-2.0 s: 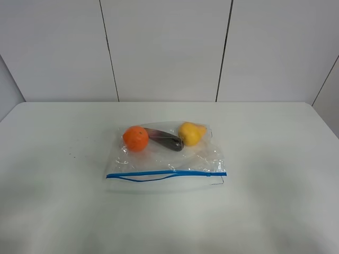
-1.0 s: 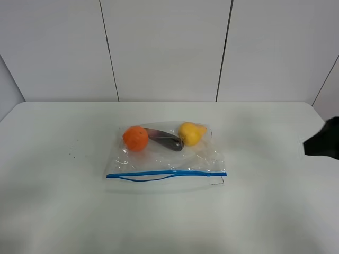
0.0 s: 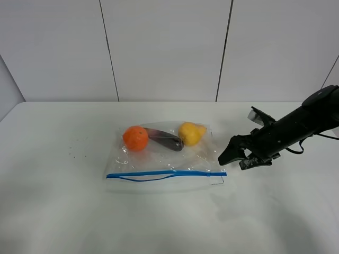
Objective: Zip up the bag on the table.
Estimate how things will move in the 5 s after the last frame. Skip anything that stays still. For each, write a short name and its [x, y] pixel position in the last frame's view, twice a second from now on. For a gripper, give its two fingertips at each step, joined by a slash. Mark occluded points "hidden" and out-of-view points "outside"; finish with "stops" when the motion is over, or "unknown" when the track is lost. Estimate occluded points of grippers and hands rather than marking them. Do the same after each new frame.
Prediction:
clear zip bag with blue zipper: [166, 151] [166, 150] [165, 149] [164, 148] [164, 148] [164, 148] [164, 148] [164, 148] [161, 143] [157, 137] [155, 134]
orange: [136, 139] [136, 138] [136, 136] [136, 135] [136, 135] [136, 135] [136, 135] [136, 135] [136, 132] [136, 129] [137, 127]
right gripper: [220, 165]/[242, 169] [217, 166]/[232, 170] [215, 168]/[223, 170] [212, 169]/[216, 171] [212, 167]/[217, 169] [211, 164]/[218, 167] [211, 163]/[218, 166] [212, 163]/[217, 166] [207, 153]/[210, 157] [201, 143]/[203, 148] [197, 135]/[198, 140]

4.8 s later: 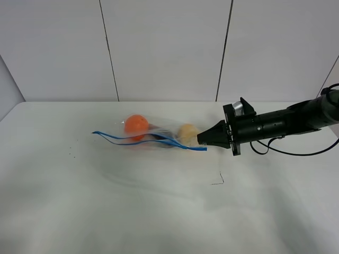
yellow pear: [190, 135] [193, 141] [194, 143] stops
left gripper: outside outside outside outside outside [9, 69]/[26, 102] [83, 75]/[92, 108] [163, 101]/[161, 136] [183, 113]/[182, 145] [190, 122]/[191, 150] [188, 127]/[188, 151]
right gripper: [197, 137]/[199, 142] [196, 132]/[197, 137] stops

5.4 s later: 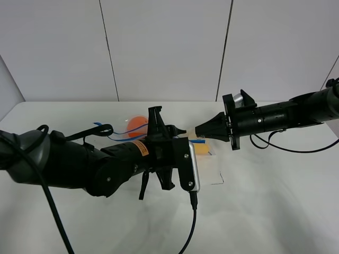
clear zip bag with blue zipper: [155, 135] [156, 136] [155, 136] [153, 137] [151, 137] [149, 135] [148, 135] [148, 136] [148, 137] stops
orange: [139, 128] [139, 129] [138, 129] hidden [132, 129] [130, 129] [127, 130] stops
dark purple eggplant: hidden hidden hidden [160, 143] [157, 143] [154, 142] [152, 142] [152, 143] stops
yellow pear: [194, 143] [194, 144] [194, 145] [191, 147] [187, 148] [184, 146] [182, 146] [183, 147] stops
left gripper: [186, 131]/[186, 152] [186, 138]/[186, 144] [182, 137]/[182, 139] [165, 130]/[165, 132] [136, 118]/[136, 120] [112, 111]/[112, 113] [98, 109]/[98, 111] [89, 110]/[89, 115] [81, 111]/[80, 119] [66, 111]/[67, 126] [59, 114]/[58, 125]

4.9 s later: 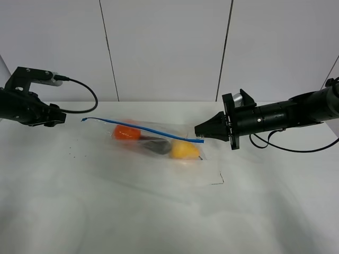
clear zip bag with blue zipper: [148, 139] [148, 139] [148, 140] [148, 140] [148, 140] [149, 141] [149, 141] [148, 148] [147, 163] [146, 172] [146, 171]
orange: [127, 132] [127, 133] [127, 133] [128, 134] [128, 134] [128, 134] [128, 134] [127, 137] [124, 144] [122, 147] [122, 147]
dark purple eggplant: [154, 145] [154, 145] [155, 145] [155, 145] [155, 146] [155, 146] [156, 146] [155, 148] [152, 153] [151, 156] [151, 156]
yellow pear: [184, 149] [184, 149] [185, 149] [186, 149] [186, 149] [186, 149] [186, 149] [186, 151] [185, 157] stops
left gripper: [58, 107]/[65, 121] [59, 133]/[36, 136] [55, 133]/[28, 136] [55, 144]/[21, 146] [42, 155]/[4, 157] outside outside outside outside outside outside
right gripper: [194, 129]/[196, 134] [194, 129]/[196, 134] [194, 129]/[196, 134] [194, 129]/[196, 134] [194, 129]/[196, 134] [194, 129]/[196, 135] [194, 130]/[196, 135] [199, 131]/[205, 137] [208, 134]/[225, 143] [225, 137]/[250, 143] [251, 139]/[280, 138]

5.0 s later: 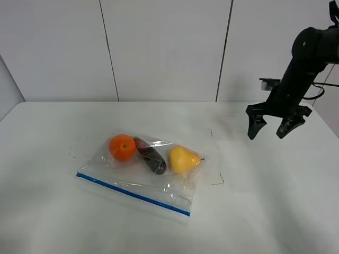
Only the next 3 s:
right gripper: [251, 139]/[280, 138] [269, 156]/[301, 154] [303, 197]/[332, 195] [319, 219]/[338, 218] outside outside outside

